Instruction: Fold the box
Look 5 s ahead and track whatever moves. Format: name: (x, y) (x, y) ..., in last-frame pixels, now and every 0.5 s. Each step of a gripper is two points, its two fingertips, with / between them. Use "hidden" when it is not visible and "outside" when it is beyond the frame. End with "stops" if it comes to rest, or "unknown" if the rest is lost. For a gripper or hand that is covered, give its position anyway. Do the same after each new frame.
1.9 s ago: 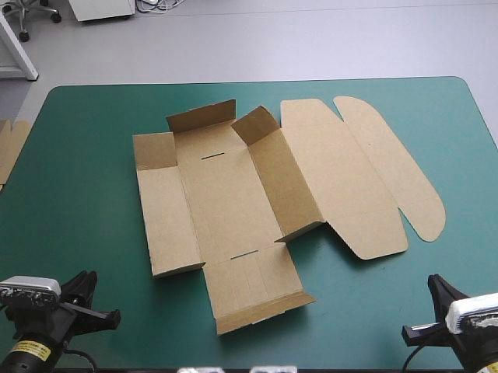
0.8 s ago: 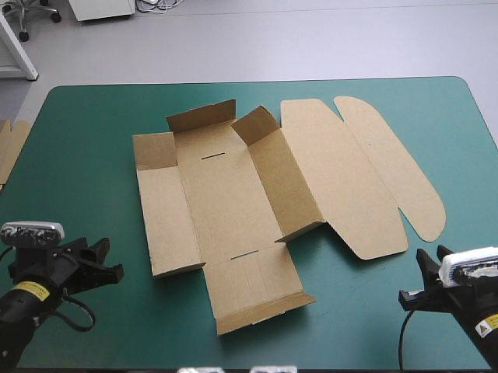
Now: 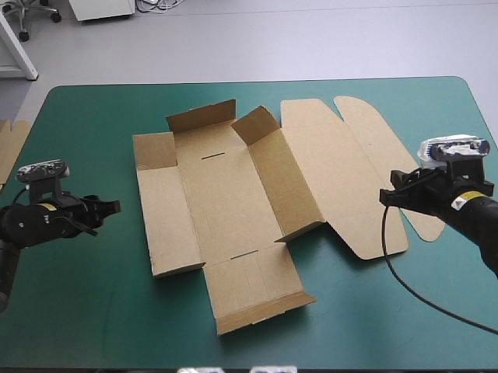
brown cardboard box: (277, 200) (277, 200) (277, 200) (277, 200) (278, 200) (280, 199) (280, 204) (279, 217) (278, 230) (261, 241) (228, 243)
left gripper: (92, 197)/(98, 202) (130, 200)/(136, 209) (152, 245)/(147, 250) (161, 237)/(155, 242) (169, 229)/(164, 234) (179, 219)/(175, 224) (172, 215)/(168, 219) (168, 198)/(165, 201) (165, 180)/(161, 184) (167, 163)/(162, 164) (180, 148)/(177, 145)
right gripper: (392, 173)/(406, 174) (376, 158)/(386, 156) (373, 159)/(381, 157) stops

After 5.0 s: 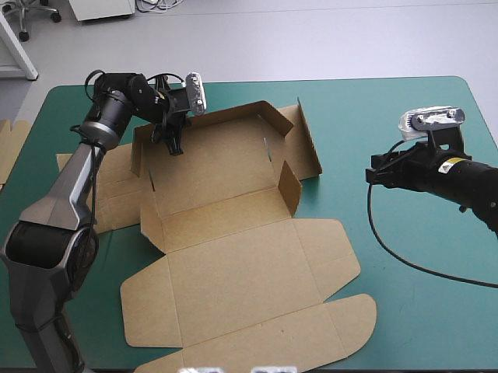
brown cardboard box: (228, 242) (232, 246) (239, 249) (245, 252) (250, 253) (254, 254) (256, 253) (253, 255) stops
left gripper: (180, 148)/(177, 146) (185, 140)/(183, 136) (199, 144)/(197, 139) (211, 150)/(209, 144) (220, 154)/(219, 148) (233, 151)/(233, 145) (242, 147)/(243, 141) (240, 147)/(240, 141) stops
right gripper: (372, 158)/(380, 155) (393, 148)/(401, 146) (394, 139)/(402, 136) (393, 116)/(401, 113) (377, 93)/(383, 89) (363, 97)/(367, 92) (359, 118)/(359, 113) (353, 140)/(354, 135) (343, 156)/(343, 150) (333, 162)/(334, 156) (333, 167)/(333, 161)

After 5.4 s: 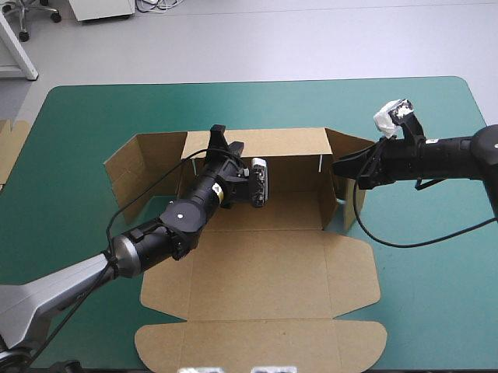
right gripper: (332, 170)/(333, 164) (392, 160)/(396, 155) (403, 139)/(406, 134) (370, 138)/(372, 132) (356, 158)/(357, 153) (338, 165)/(339, 159) (321, 181)/(320, 175) (307, 180)/(305, 174) (305, 173)/(306, 167) (307, 170)/(313, 163) (308, 169)/(318, 162)

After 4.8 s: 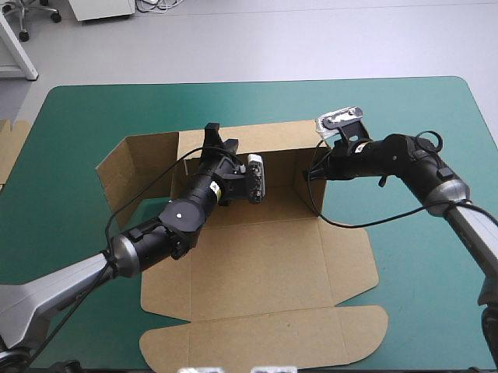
brown cardboard box: (246, 251) (247, 253) (243, 250) (265, 241) (275, 250) (280, 255) (284, 253) (288, 251) stops
left gripper: (232, 145)/(233, 139) (243, 151)/(246, 140) (262, 159)/(256, 134) (255, 156)/(243, 133) (183, 167)/(146, 112) (51, 123)/(11, 119) (55, 137)/(27, 135) (58, 152)/(43, 150) (60, 163)/(54, 162) stops
right gripper: (309, 169)/(318, 162) (306, 170)/(317, 164) (308, 168)/(318, 163) (328, 156)/(338, 153) (335, 164)/(343, 161) (340, 168)/(348, 165) (337, 164)/(346, 161) (335, 159)/(345, 156) (336, 151)/(347, 150) (344, 156)/(356, 157) (343, 189)/(352, 188)

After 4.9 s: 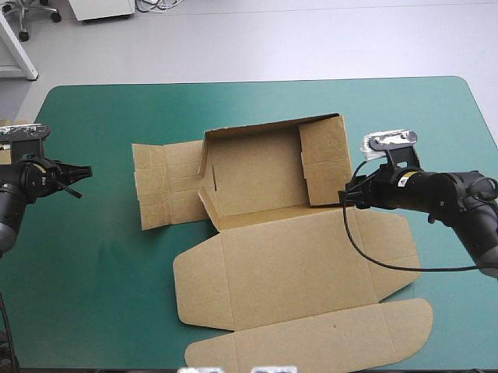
brown cardboard box: (289, 249) (289, 249) (293, 243) (299, 241) (297, 242) (294, 238) (294, 237) (295, 238) (296, 239) (297, 240) (301, 235)
left gripper: (60, 163)/(54, 162) (60, 163)/(54, 162) (60, 163)/(55, 162) (61, 163)/(56, 161) (63, 162)/(58, 161) (65, 162)/(59, 161) (66, 163)/(61, 162) (68, 164)/(63, 163) (70, 165)/(64, 163) stops
right gripper: (347, 192)/(356, 190) (334, 183)/(342, 184) (333, 170)/(344, 170) (339, 165)/(353, 163) (342, 171)/(355, 168) (333, 163)/(344, 160) (329, 146)/(341, 145) (328, 145)/(341, 144) (326, 153)/(343, 151) (327, 159)/(344, 157) (337, 157)/(349, 154)

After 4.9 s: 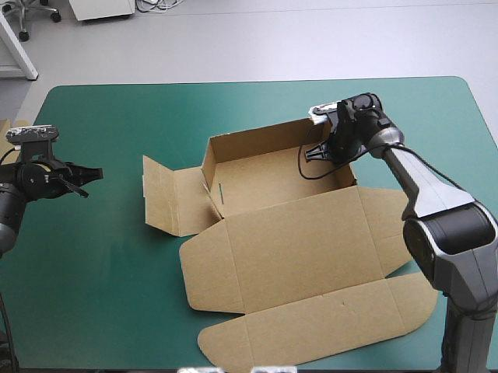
brown cardboard box: (297, 239) (314, 220) (313, 181) (304, 170) (297, 172) (303, 182) (310, 178) (313, 174) (311, 174) (297, 171) (289, 166)
left gripper: (73, 166)/(68, 163) (75, 166)/(70, 163) (86, 166)/(82, 164) (142, 160)/(140, 154) (163, 145)/(161, 139) (191, 117)/(189, 112) (214, 102)/(213, 96) (222, 102)/(221, 96) (236, 110)/(236, 103) (159, 87)/(158, 78) (90, 114)/(88, 107)
right gripper: (331, 160)/(342, 158) (361, 144)/(371, 142) (384, 114)/(393, 113) (382, 98)/(391, 96) (375, 98)/(385, 96) (365, 105)/(374, 103) (364, 104)/(373, 102) (366, 102)/(376, 100) (368, 103)/(377, 100) (366, 105)/(375, 102) (359, 102)/(369, 100)

